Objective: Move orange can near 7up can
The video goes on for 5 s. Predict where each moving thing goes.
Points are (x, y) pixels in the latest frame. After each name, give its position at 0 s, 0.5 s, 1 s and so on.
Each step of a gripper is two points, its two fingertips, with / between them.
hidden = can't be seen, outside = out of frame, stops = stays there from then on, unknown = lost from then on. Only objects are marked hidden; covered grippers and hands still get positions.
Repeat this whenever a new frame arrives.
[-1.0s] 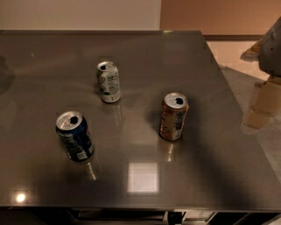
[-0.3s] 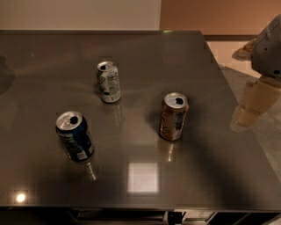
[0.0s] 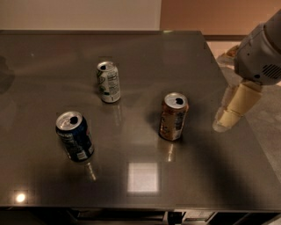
orange can: (173, 116) (173, 116) (173, 116) (173, 116) (173, 117) (167, 111) (155, 99) (141, 91) (132, 89) (133, 90) (134, 91)
robot gripper: (219, 127)/(218, 60) (199, 132)/(198, 71) (186, 135)/(185, 78) (176, 136)/(176, 85) (168, 125)/(167, 98) (162, 118)/(161, 95) (151, 105)/(149, 83) (137, 96)/(137, 76) (128, 92)/(129, 73) (128, 97)/(130, 67) (129, 101)/(130, 62)

